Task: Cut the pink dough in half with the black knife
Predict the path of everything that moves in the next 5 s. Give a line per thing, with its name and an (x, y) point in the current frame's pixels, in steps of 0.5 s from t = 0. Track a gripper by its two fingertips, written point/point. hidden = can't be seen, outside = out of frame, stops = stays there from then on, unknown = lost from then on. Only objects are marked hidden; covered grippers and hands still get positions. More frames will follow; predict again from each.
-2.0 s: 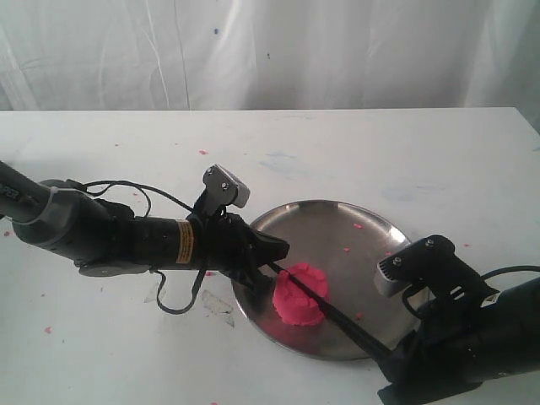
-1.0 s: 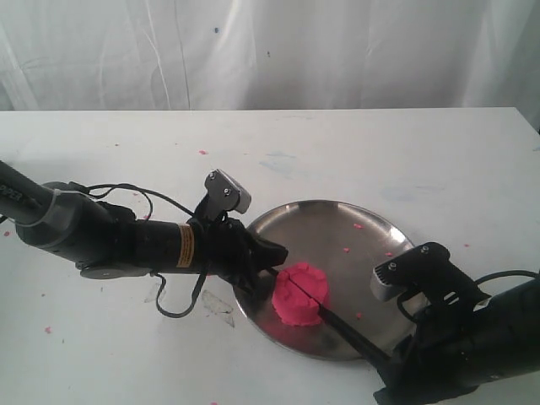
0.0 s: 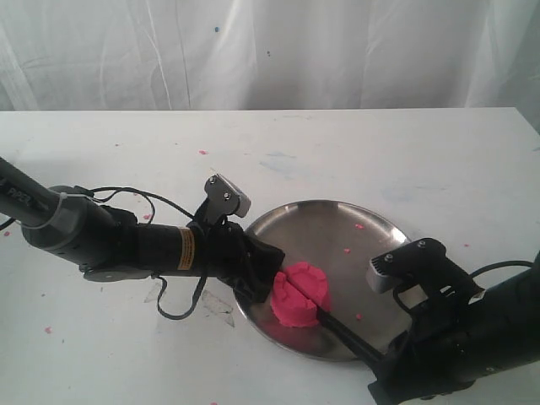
black knife: (334, 325) (334, 325) (334, 316) (334, 312) (339, 308) (345, 304) (350, 300) (329, 300) (390, 178) (395, 200) (377, 231)
pink dough half: (292, 303) (292, 303) (292, 303) (292, 303) (292, 303) (292, 303) (292, 303) (281, 308) stops
pink dough half: (310, 287) (310, 287) (314, 283) (316, 281) (327, 276) (337, 271) (347, 266) stops
left gripper: (283, 256)/(262, 300) (283, 256)/(262, 300) (280, 249)/(259, 295) (279, 229)/(259, 276) (225, 207)/(210, 265) (171, 185)/(160, 254) (116, 163)/(111, 243) (120, 162)/(113, 243) (121, 162)/(113, 243) stops
right gripper: (373, 370)/(388, 355) (373, 370)/(388, 355) (373, 365)/(388, 350) (373, 363)/(388, 348) (374, 361)/(391, 344) (375, 359)/(394, 340) (376, 357)/(397, 337) (361, 347)/(377, 326) (387, 232)/(414, 207) (381, 233)/(408, 214) (367, 262)/(394, 245)

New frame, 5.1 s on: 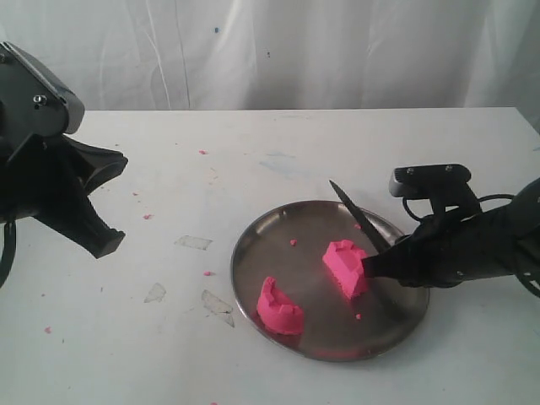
black knife: (373, 235) (369, 242) (369, 241) (370, 241) (365, 241) (361, 247) stops
left gripper: (125, 161)/(116, 243) (126, 161)/(117, 242) (129, 159)/(119, 242) (129, 159)/(119, 242) (129, 159)/(119, 242) (129, 159)/(119, 242) (126, 161)/(117, 242) (97, 168)/(99, 243) (90, 170)/(94, 243) stops
right gripper: (364, 267)/(391, 251) (362, 279)/(390, 260) (363, 282)/(391, 262) (364, 283)/(392, 261) (366, 285)/(393, 262) (354, 267)/(386, 245) (392, 228)/(415, 212) (469, 167)/(478, 155) outside outside outside

